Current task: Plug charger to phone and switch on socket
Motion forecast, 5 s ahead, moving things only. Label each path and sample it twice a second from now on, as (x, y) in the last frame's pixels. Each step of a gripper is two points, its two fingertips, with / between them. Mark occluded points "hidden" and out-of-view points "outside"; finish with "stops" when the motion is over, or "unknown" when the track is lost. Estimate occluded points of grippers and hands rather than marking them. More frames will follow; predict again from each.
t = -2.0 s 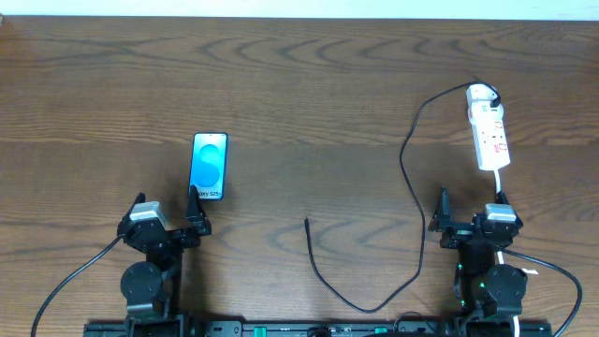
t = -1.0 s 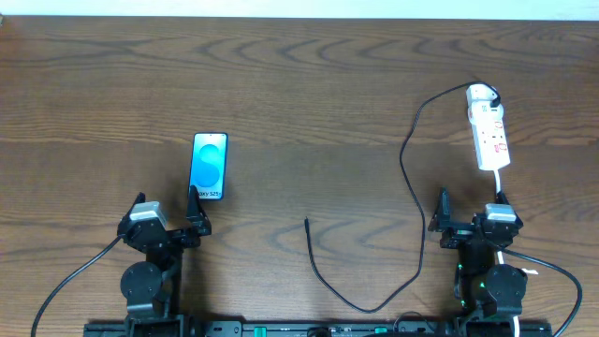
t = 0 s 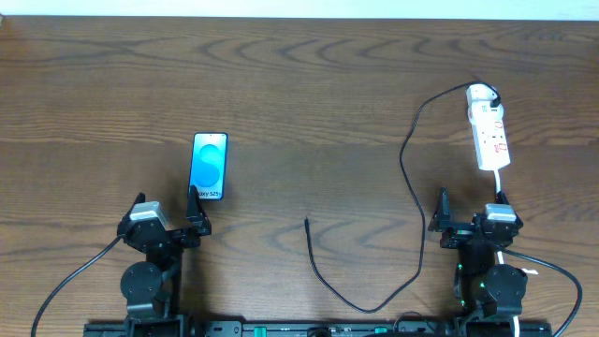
robot's left gripper: (146, 194)/(194, 188) (146, 194)/(194, 188) (145, 194)/(194, 189) (148, 195)/(196, 190) (144, 177)/(194, 173) (143, 161)/(194, 159) (141, 145)/(193, 144) (147, 144)/(196, 142) (164, 138)/(211, 139) (170, 151)/(215, 152) (180, 160)/(222, 161)

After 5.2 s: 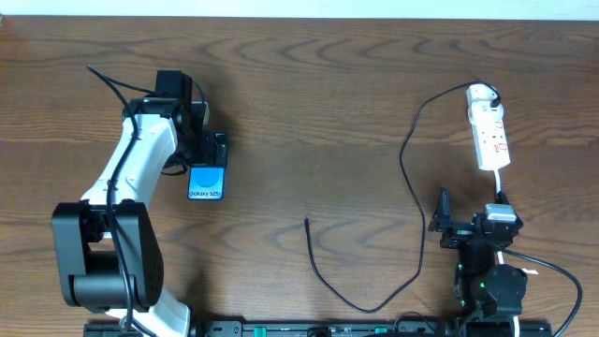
robot's left gripper: (181, 158)/(223, 158) (181, 154)/(223, 155) (181, 155)/(223, 156) (182, 158)/(224, 159) (183, 157)/(224, 158) (184, 163)/(225, 164) (185, 163)/(225, 164) (191, 167)/(231, 170) stops

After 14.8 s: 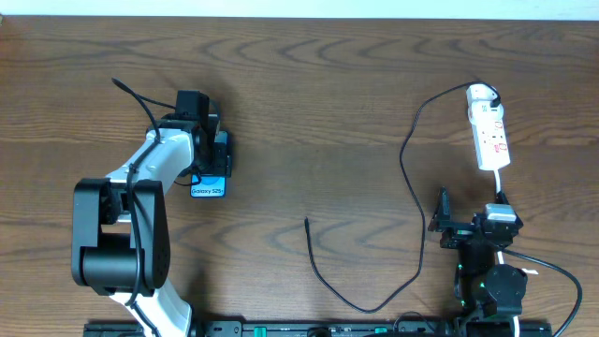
smartphone with blue screen: (210, 164) (207, 161) (208, 157) (212, 146) (239, 134) (263, 116) (278, 108) (281, 108) (282, 107) stops
robot's left gripper: (196, 166)/(225, 167) (193, 163)/(223, 164) (191, 161)/(221, 162) (192, 147)/(224, 147) (229, 141)/(255, 136) (257, 125)/(274, 110) (275, 121)/(282, 95) (281, 123)/(282, 90) (282, 123)/(281, 87) (284, 119)/(282, 82) (284, 119)/(282, 82)

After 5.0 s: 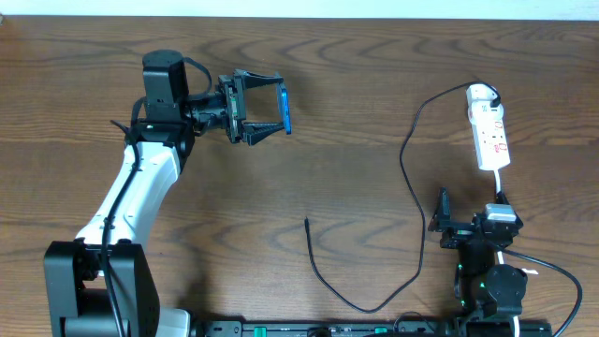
smartphone with blue screen: (283, 102) (283, 102) (283, 102) (283, 102) (283, 102) (283, 102) (283, 102) (281, 100) (278, 96) (274, 90) (272, 86)
robot's left gripper: (284, 119)/(282, 82) (285, 120)/(282, 82) (285, 120)/(282, 82) (285, 120)/(282, 82) (285, 120)/(282, 82) (285, 120)/(282, 82) (285, 120)/(282, 82) (284, 119)/(282, 82) (278, 110)/(279, 78) (274, 105)/(276, 75) (271, 99)/(273, 69)

